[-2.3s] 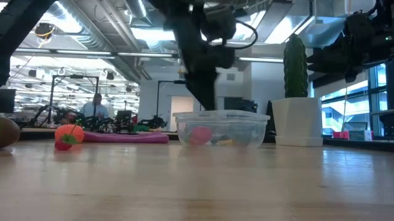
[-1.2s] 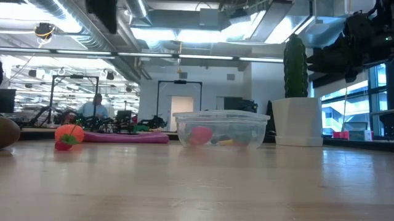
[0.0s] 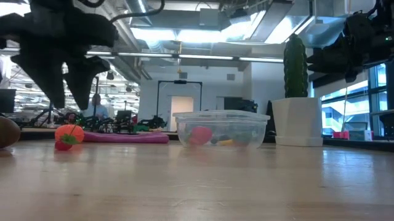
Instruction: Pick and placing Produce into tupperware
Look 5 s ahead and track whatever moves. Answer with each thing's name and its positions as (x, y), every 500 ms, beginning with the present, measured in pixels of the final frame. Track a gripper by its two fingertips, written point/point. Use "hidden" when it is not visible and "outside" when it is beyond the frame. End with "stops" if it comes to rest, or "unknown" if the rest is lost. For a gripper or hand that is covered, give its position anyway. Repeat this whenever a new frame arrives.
small red strawberry with green leaves: (65, 142) (65, 142) (66, 142) (69, 139) (74, 133) (83, 120) hidden hidden hidden hidden (216, 140)
robot's left gripper: (85, 110)/(64, 109) (75, 126)/(54, 128) (75, 147)/(54, 152) (71, 150)/(54, 155) (69, 150)/(58, 153) (151, 83)/(146, 73) (222, 38)/(224, 35) (223, 101)/(226, 101) (222, 125)/(225, 126) (222, 125)/(224, 126) (220, 114)/(224, 115)

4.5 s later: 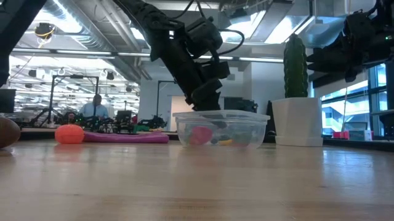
orange toy fruit: (70, 134) (70, 134) (70, 134) (70, 134) (70, 134) (70, 134) (70, 134) (70, 134) (70, 134) (70, 134) (86, 106)
robot's left gripper: (222, 125)/(224, 126) (220, 114)/(224, 115) (171, 43)/(173, 37) (119, 59)/(121, 57) (112, 59)/(119, 54) (80, 90)/(89, 93) (66, 118)/(81, 123) (63, 131)/(80, 136) (63, 138)/(81, 142) (65, 138)/(78, 142) (84, 122)/(99, 101)

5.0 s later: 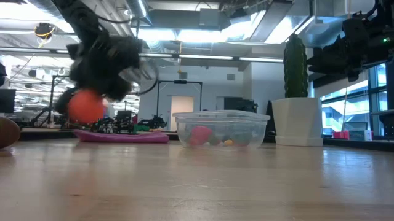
small red strawberry with green leaves: (217, 141) (217, 141) (217, 141) (217, 141) (217, 141) (217, 141) (215, 141) (208, 141) stops
orange toy fruit: (86, 106) (184, 60) (223, 72) (223, 111) (222, 121) (223, 122) (224, 124) (223, 135) stops
robot's left gripper: (84, 122)/(99, 101) (206, 47)/(208, 27) (225, 76)/(234, 64) (224, 117)/(235, 111) (220, 127)/(232, 123) (222, 126)/(234, 121) (224, 126)/(236, 120) (222, 126)/(238, 119) (197, 79)/(210, 72) (113, 43)/(129, 36) (22, 66)/(39, 72)

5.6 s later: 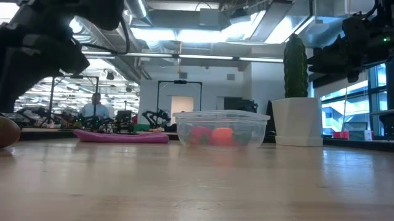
brown kiwi: (5, 132) (5, 132) (5, 132) (6, 132) (6, 132) (16, 126) (101, 89) (221, 43) (228, 79) (222, 120) (219, 125)
robot's left gripper: outside/(1, 107) outside outside outside outside outside (141, 105)/(155, 74) (224, 47)/(232, 30) (227, 92)/(239, 86) (215, 124)/(227, 122) (215, 125)/(229, 121)

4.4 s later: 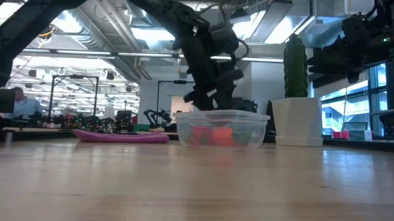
brown kiwi: (222, 119) (220, 124) (217, 131) stops
robot's left gripper: (218, 121)/(230, 118) (215, 124)/(228, 122) (215, 90)/(229, 80) (159, 3)/outside outside (67, 71)/(42, 57) (21, 96)/outside outside outside outside outside

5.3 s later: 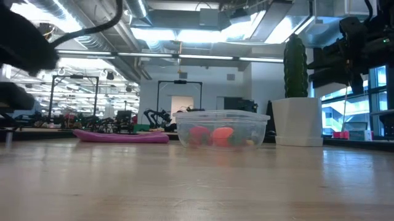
robot's left gripper: outside (129, 88)/(121, 75) (236, 51)/(238, 48) (231, 114)/(233, 113) (228, 118)/(232, 118) (227, 106)/(233, 104) (149, 43)/(149, 31) (44, 32)/(11, 7) outside outside outside

